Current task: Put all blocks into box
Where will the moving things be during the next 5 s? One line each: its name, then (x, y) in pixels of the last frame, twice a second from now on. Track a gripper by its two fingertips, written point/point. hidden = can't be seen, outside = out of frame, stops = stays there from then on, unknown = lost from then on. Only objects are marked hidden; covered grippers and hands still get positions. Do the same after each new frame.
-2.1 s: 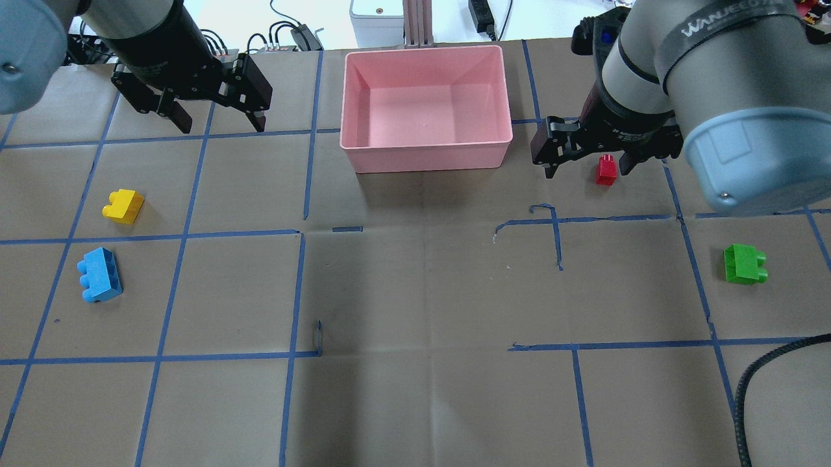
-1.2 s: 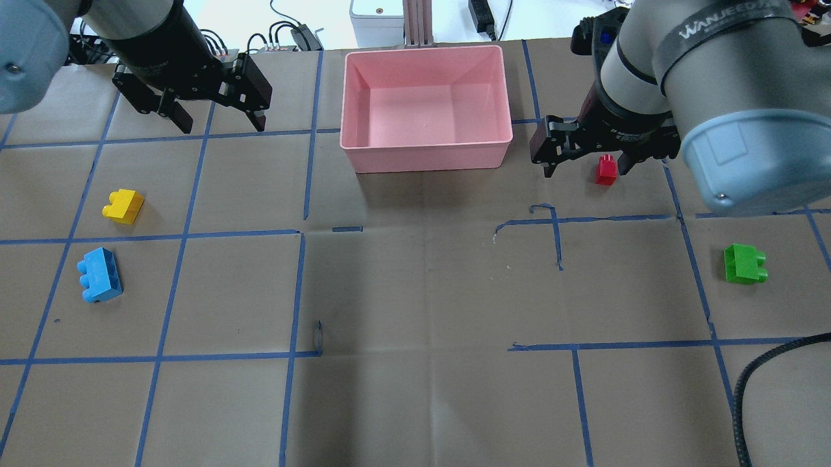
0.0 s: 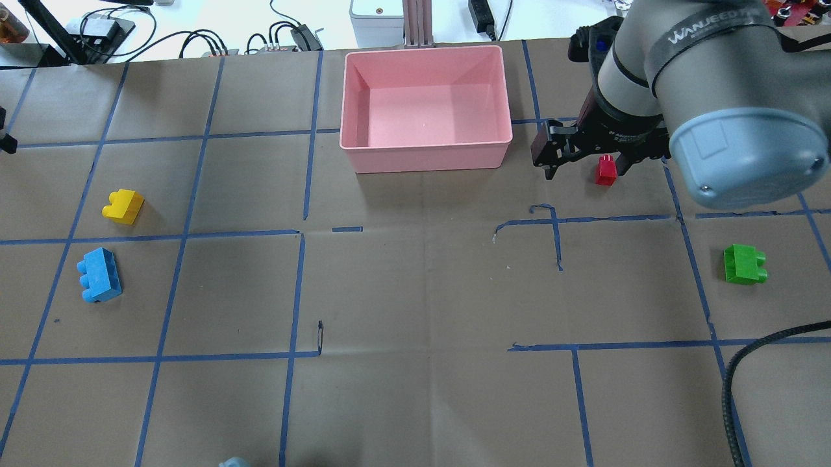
robot's left gripper: outside/(18, 150) outside/(7, 177) outside/(3, 193) outside/(34, 207) (33, 260)/(77, 228) (69, 267)/(109, 236) (81, 272)/(120, 242) (75, 278)/(116, 250) (80, 283)/(121, 257) (83, 282)/(118, 260) (82, 276)/(111, 257)
robot's right gripper: (554, 173)/(619, 170) (646, 163)/(709, 154) (710, 196)/(770, 189) (739, 226)/(799, 224) (758, 245)/(817, 247) (750, 249)/(804, 250) (734, 260)/(787, 261) (727, 265)/(777, 266) (721, 268)/(770, 269) (723, 265)/(771, 266) (728, 267)/(766, 267)

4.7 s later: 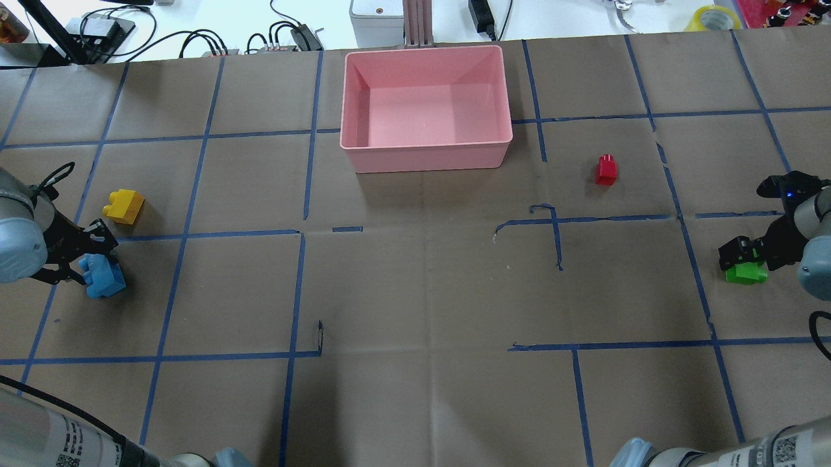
blue block: (101, 274) (93, 265) (63, 211) (46, 159) (102, 117) (163, 96) (217, 92) (261, 80) (302, 83) (342, 92) (382, 100)
green block: (745, 265) (747, 265) (744, 202) (704, 135) (541, 96) (456, 88) (434, 135) (439, 132) stops
robot's left gripper: (84, 280)/(116, 260) (76, 270)/(106, 251) (32, 226)/(66, 207) (29, 163)/(67, 149) (87, 116)/(124, 108) (149, 94)/(185, 89) (206, 93)/(240, 91) (249, 82)/(283, 79) (301, 56)/(333, 53) (357, 70)/(387, 66) (360, 78)/(403, 70)
robot's right gripper: (724, 265)/(770, 266) (732, 266)/(766, 266) (757, 234)/(792, 234) (688, 137)/(721, 127) (522, 98)/(549, 89) (436, 90)/(462, 84) (421, 82)/(459, 73) (484, 56)/(526, 45) (582, 74)/(626, 58) (600, 134)/(645, 124) (599, 166)/(645, 163)

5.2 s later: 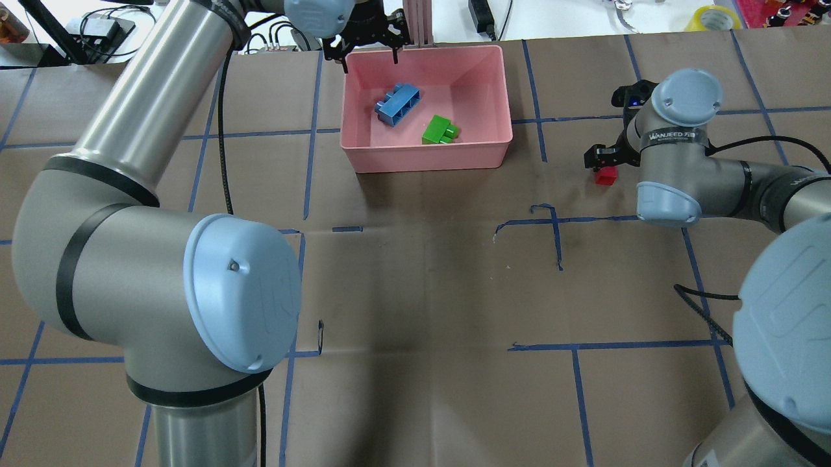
red block: (606, 170) (606, 170) (608, 169) (617, 158) (614, 118) (527, 80) (459, 76) (412, 104) (408, 127) stops
yellow block: hidden (123, 206) (123, 206) (123, 206) (123, 206) (123, 206) (123, 206) (123, 206) (124, 208) (113, 190) (105, 133)
robot's left gripper: (342, 72)/(386, 63) (218, 65)/(268, 58) (102, 100)/(152, 97) (68, 129)/(113, 133) (90, 160)/(127, 172) (117, 179)/(150, 189) (110, 186)/(143, 195) (108, 202)/(140, 209) (112, 205)/(138, 211) (106, 193)/(129, 198) (94, 131)/(120, 137)
robot's right gripper: (598, 167)/(644, 165) (595, 171)/(640, 169) (596, 174)/(632, 174) (608, 161)/(626, 161) (616, 118)/(635, 116) (506, 78)/(523, 76) (420, 73)/(435, 69) (408, 80)/(431, 73) (418, 78)/(459, 69) (501, 85)/(555, 74) (542, 160)/(605, 148)

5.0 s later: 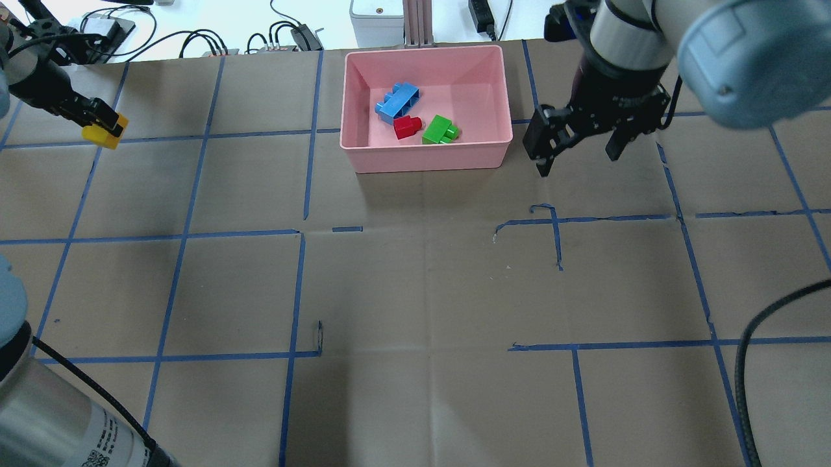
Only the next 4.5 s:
yellow block: (105, 130) (164, 51) (300, 36) (364, 72) (393, 105) (389, 123) (377, 130) (370, 134) stops
robot's left gripper: (94, 127)/(121, 133) (153, 50)/(185, 50) (289, 41)/(323, 37) (369, 81)/(399, 78) (373, 97)/(407, 94) (341, 69)/(387, 63) (260, 57)/(313, 53) (201, 104)/(259, 100) (210, 141)/(271, 136) (220, 143)/(282, 141)
robot's right gripper: (543, 167)/(607, 154) (569, 225)/(637, 212) (579, 213)/(649, 200) (576, 210)/(646, 197) (570, 210)/(638, 198) stops

